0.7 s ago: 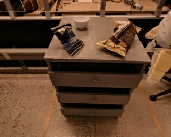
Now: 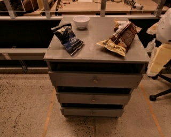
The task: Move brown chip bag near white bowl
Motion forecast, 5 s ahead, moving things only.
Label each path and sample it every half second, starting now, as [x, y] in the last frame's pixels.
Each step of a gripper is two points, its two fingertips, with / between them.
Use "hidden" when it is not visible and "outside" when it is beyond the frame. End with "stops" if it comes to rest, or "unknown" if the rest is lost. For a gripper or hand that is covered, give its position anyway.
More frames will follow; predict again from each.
brown chip bag: [121, 37] [121, 37] [121, 37] [121, 37] [121, 37] [121, 37] [121, 37] [121, 37] [122, 37] [119, 34] [111, 27]
robot gripper: [147, 32]/[150, 75] [143, 27]/[149, 66] [140, 21]/[149, 58] [137, 22]/[148, 56] [130, 20]/[146, 53] [119, 22]/[139, 50] [107, 24]/[133, 47] [109, 35]/[127, 48] [111, 37]/[124, 46] [111, 33]/[120, 42] [107, 21]/[112, 32]

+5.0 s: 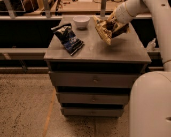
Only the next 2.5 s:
brown chip bag: [111, 27] [106, 21] [103, 18] [100, 23] [97, 29] [97, 29]
robot gripper: [107, 21]/[112, 32] [103, 14]/[106, 26] [100, 11]/[102, 24] [99, 6]/[99, 25] [105, 2]/[106, 29] [112, 0]/[113, 31]

